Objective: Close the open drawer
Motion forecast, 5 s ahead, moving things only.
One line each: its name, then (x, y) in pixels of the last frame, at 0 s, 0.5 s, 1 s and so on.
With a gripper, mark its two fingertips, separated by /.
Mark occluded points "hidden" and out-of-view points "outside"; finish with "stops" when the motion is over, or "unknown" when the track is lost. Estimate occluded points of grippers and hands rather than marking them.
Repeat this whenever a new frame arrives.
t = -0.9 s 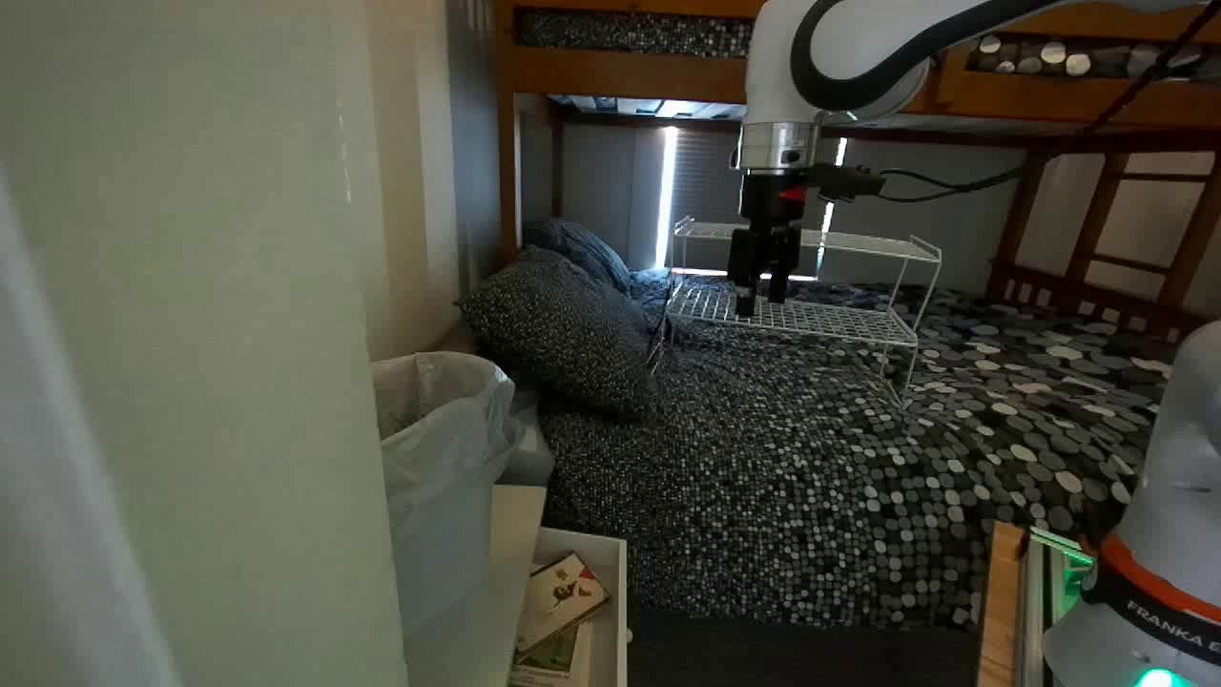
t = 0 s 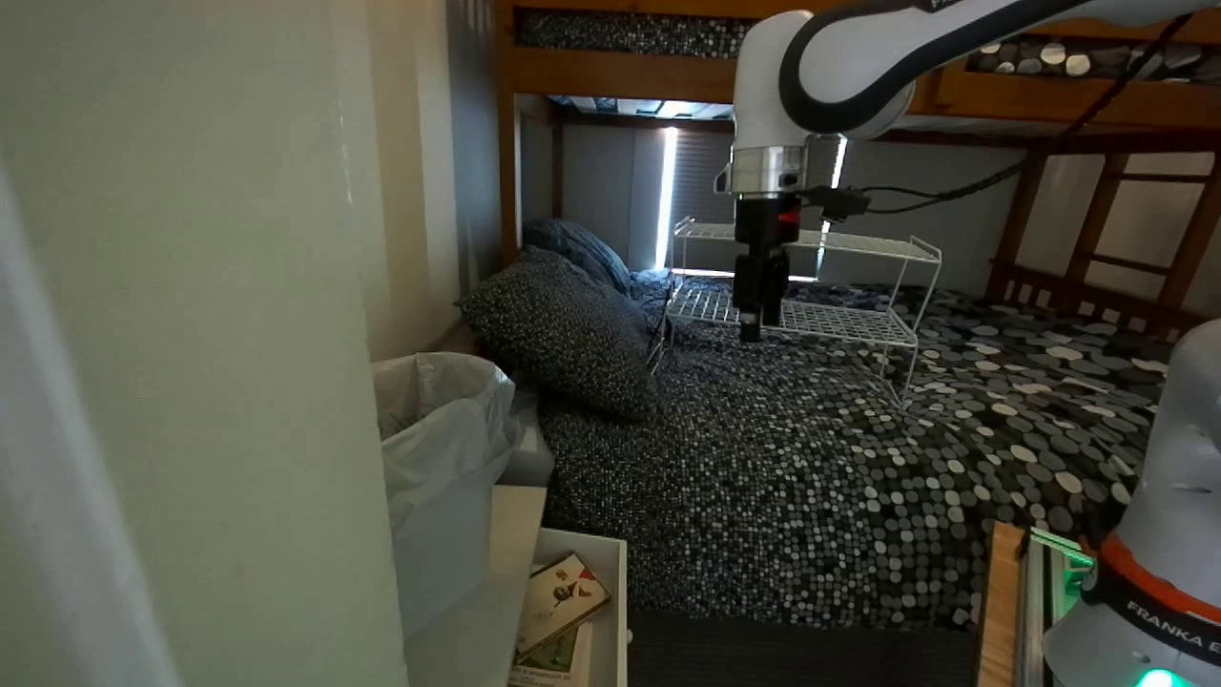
gripper: (771, 324)/(752, 339) (751, 426)/(757, 458) (713, 484)/(725, 524) (706, 503)/(719, 543) (705, 503)/(717, 543) (721, 541)/(730, 587) (700, 573)/(704, 624) (678, 595)/(680, 647) (647, 599)/(646, 651) (629, 604)/(624, 655) (626, 606)/(621, 658)

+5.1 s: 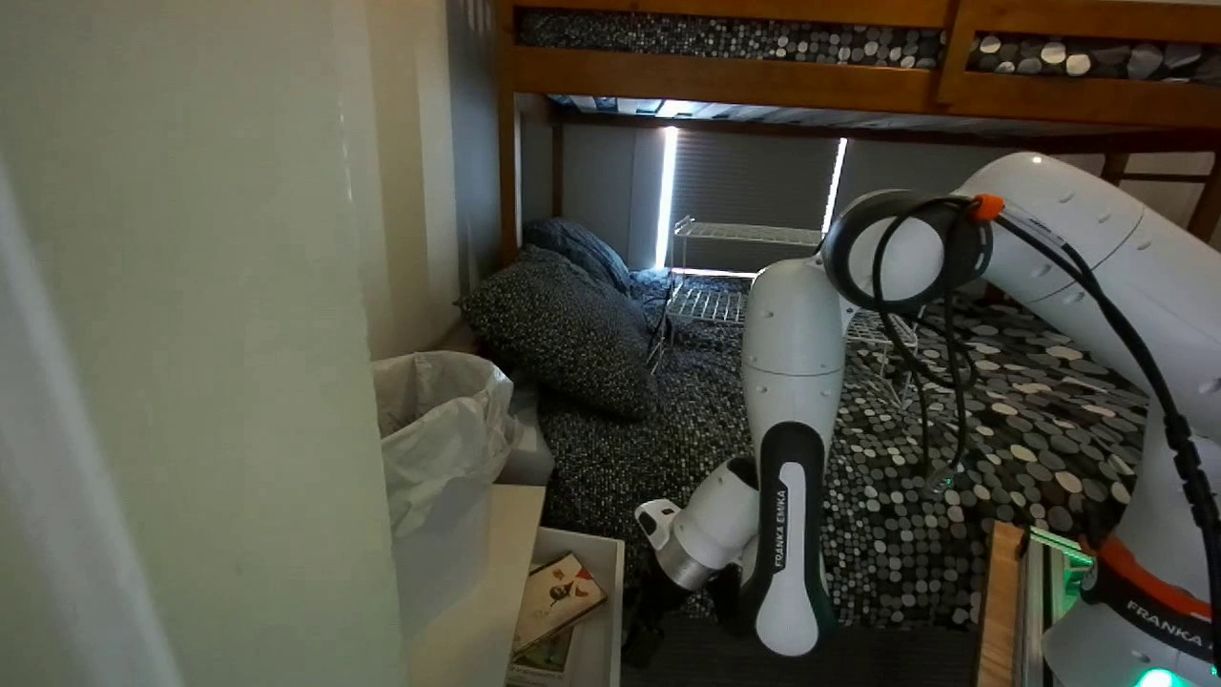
white drawer: (565, 622) (543, 618) (536, 616) (529, 617) (516, 621) (504, 626) stops
gripper: (622, 606)/(618, 659) (587, 588)/(583, 640) (583, 588)/(578, 640) (577, 587)/(571, 639) (551, 588)/(542, 639) (533, 589)/(519, 640) (525, 591)/(510, 641) (551, 598)/(535, 647) (587, 582)/(571, 629) (643, 494)/(623, 530) (676, 388)/(643, 404)

